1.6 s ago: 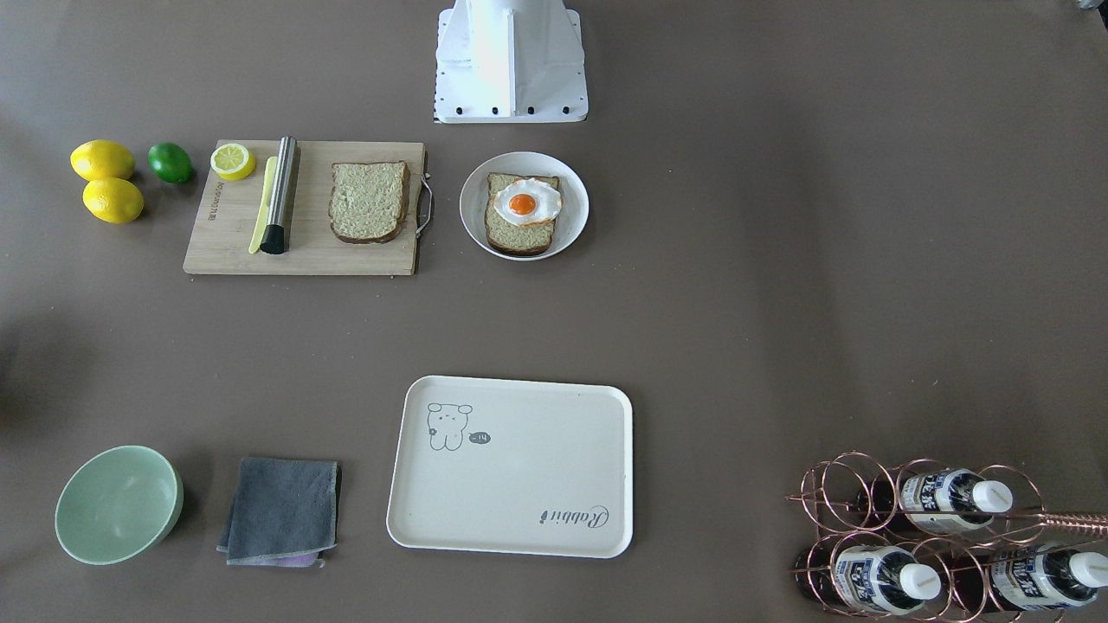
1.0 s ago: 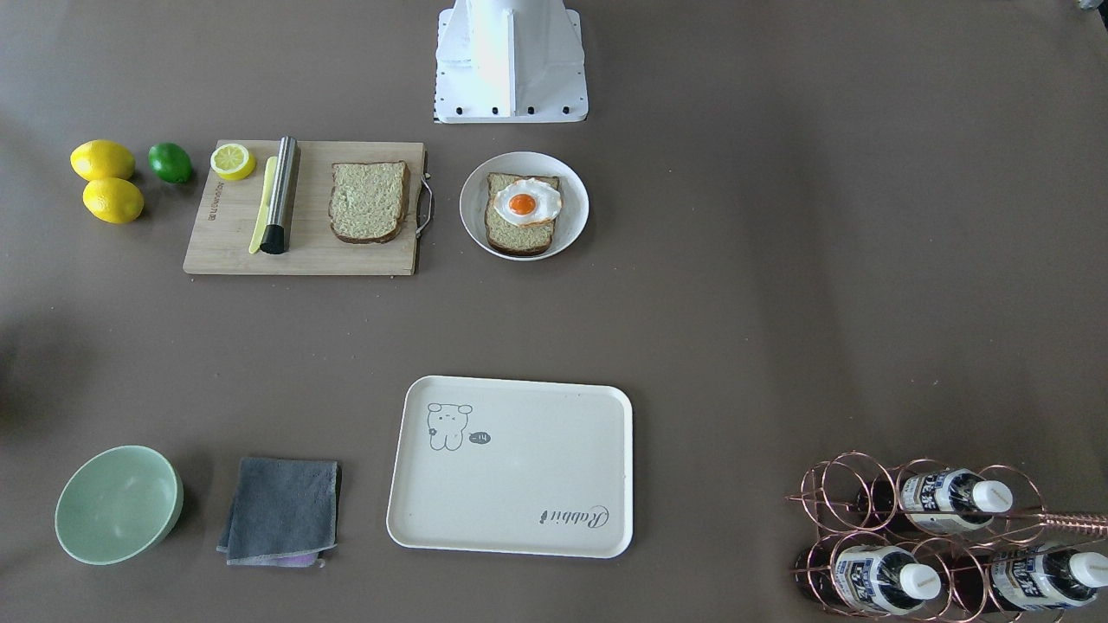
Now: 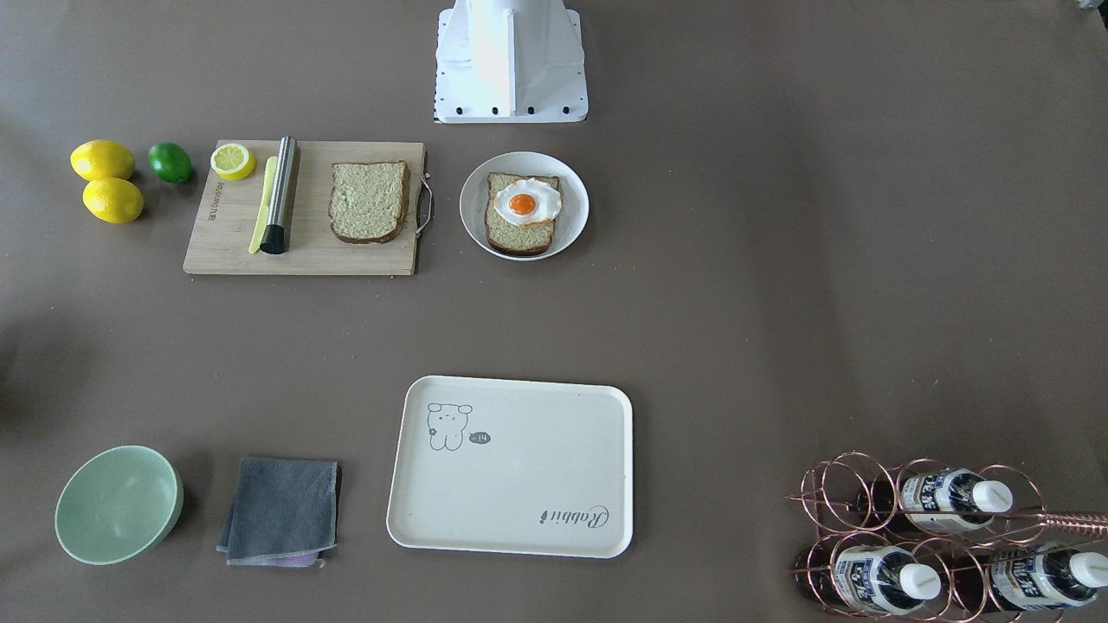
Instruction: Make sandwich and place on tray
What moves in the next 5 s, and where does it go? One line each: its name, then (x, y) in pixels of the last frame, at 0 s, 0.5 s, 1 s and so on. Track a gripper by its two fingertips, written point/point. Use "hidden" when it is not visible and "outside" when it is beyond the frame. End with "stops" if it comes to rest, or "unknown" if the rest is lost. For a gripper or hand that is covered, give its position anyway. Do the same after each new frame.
robot's left gripper: outside outside outside outside outside outside outside/(1065, 258) (987, 294)/(924, 274) (888, 296)/(826, 282) (871, 298)/(809, 283) (869, 300)/(807, 285)
robot's right gripper: outside outside outside outside outside outside outside (177, 264)/(107, 287) (310, 202)/(250, 214) (340, 164)/(289, 173) (350, 165)/(312, 171)

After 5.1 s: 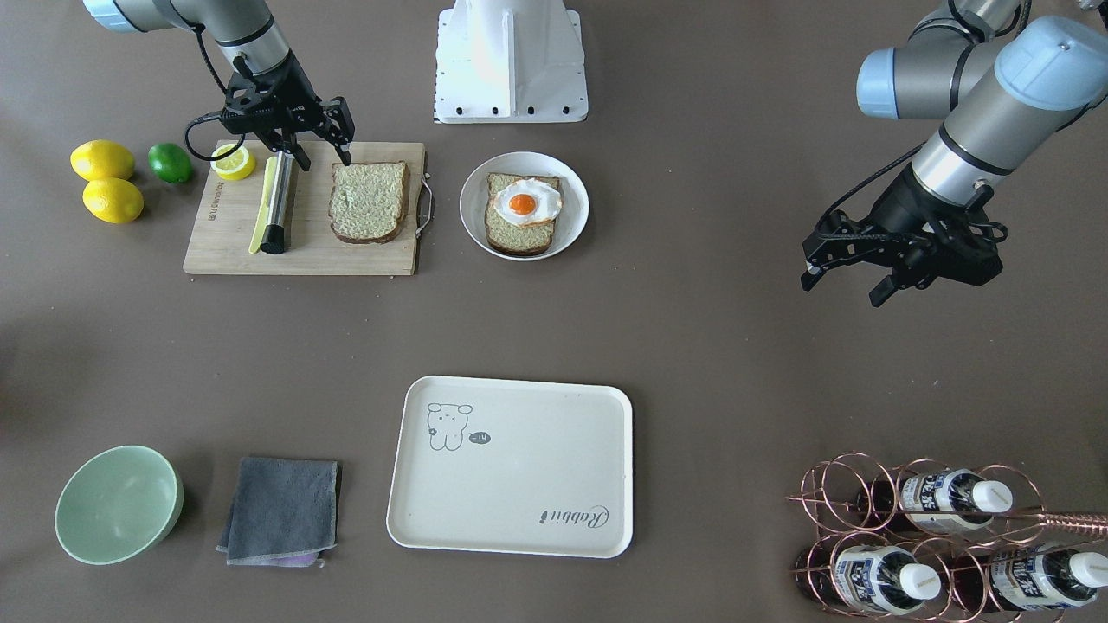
plain bread slice: (369, 201) (369, 201) (370, 201) (371, 200) (385, 189) (430, 182) (492, 181) (519, 188) (524, 199) stops
robot's right gripper: (351, 166)/(313, 172) (357, 171)/(323, 176) (357, 174)/(340, 177) (355, 169)/(349, 170) (370, 145)/(363, 147) (441, 143)/(437, 144) (488, 138)/(484, 139) (504, 147)/(500, 148) (505, 159)/(501, 160) (502, 167)/(497, 167) (514, 162)/(476, 169)

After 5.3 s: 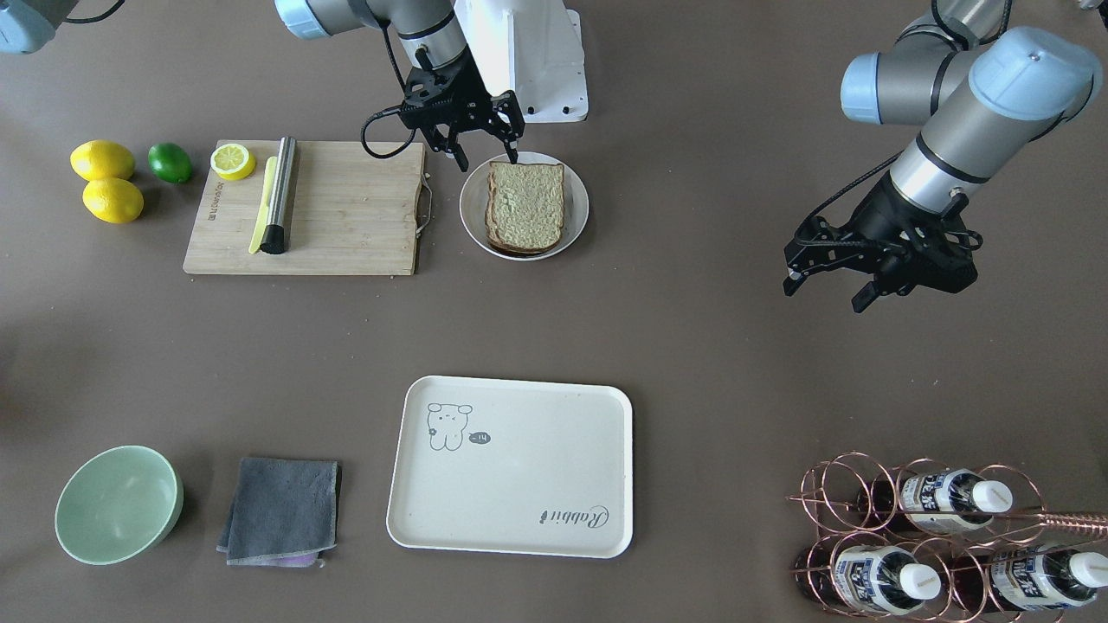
plain bread slice: (526, 204) (526, 204) (526, 204) (526, 204) (526, 204) (526, 204) (526, 204) (526, 205) (524, 213) (522, 220) (529, 281)
white round plate: (523, 206) (523, 206) (523, 206) (523, 206) (523, 206) (523, 206) (523, 206) (523, 207) (521, 214) (520, 222) (529, 281)
bread slice with fried egg: (523, 213) (523, 213) (523, 213) (523, 213) (523, 213) (523, 213) (523, 213) (522, 214) (520, 221) (518, 229) (527, 289)
robot's left gripper: (851, 305)/(788, 289) (830, 295)/(769, 281) (778, 283)/(720, 272) (700, 256)/(644, 248) (628, 216)/(579, 209) (597, 208)/(577, 204) (591, 204)/(577, 201) (592, 207)/(579, 205) (585, 207)/(584, 207) (588, 231)/(586, 230) (606, 303)/(604, 303)
robot's right gripper: (508, 167)/(454, 176) (437, 215)/(374, 223) (269, 269)/(190, 282) (59, 287)/outside outside outside stops

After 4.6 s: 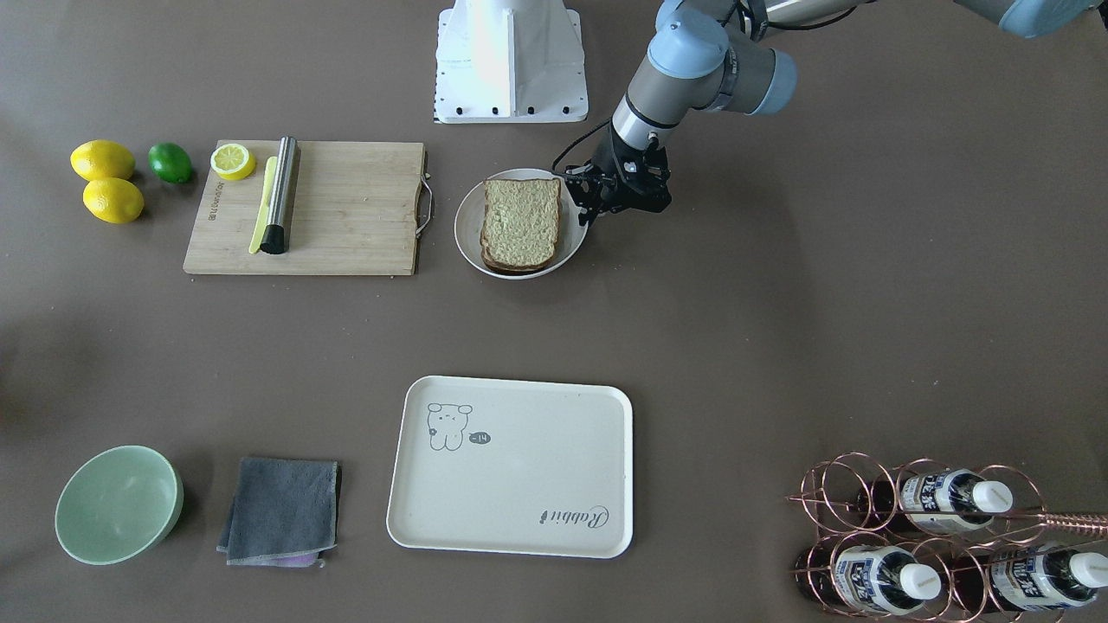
plain bread slice: (521, 222) (532, 297) (530, 357) (517, 403) (504, 448) (509, 457) (516, 459) stops
white round plate: (519, 223) (531, 297) (530, 355) (518, 400) (506, 445) (506, 452) stops
bread slice with fried egg: (518, 230) (529, 305) (529, 364) (516, 408) (504, 452) (504, 460) stops
robot's left gripper: (590, 241)/(589, 241) (610, 325)/(608, 325) (616, 422)/(614, 422) (596, 445)/(594, 445) (583, 434)/(580, 434) (584, 430)/(582, 430) (591, 434)/(581, 434) (625, 433)/(564, 432) (734, 368)/(673, 363) (890, 275)/(827, 263) outside/(1053, 236)

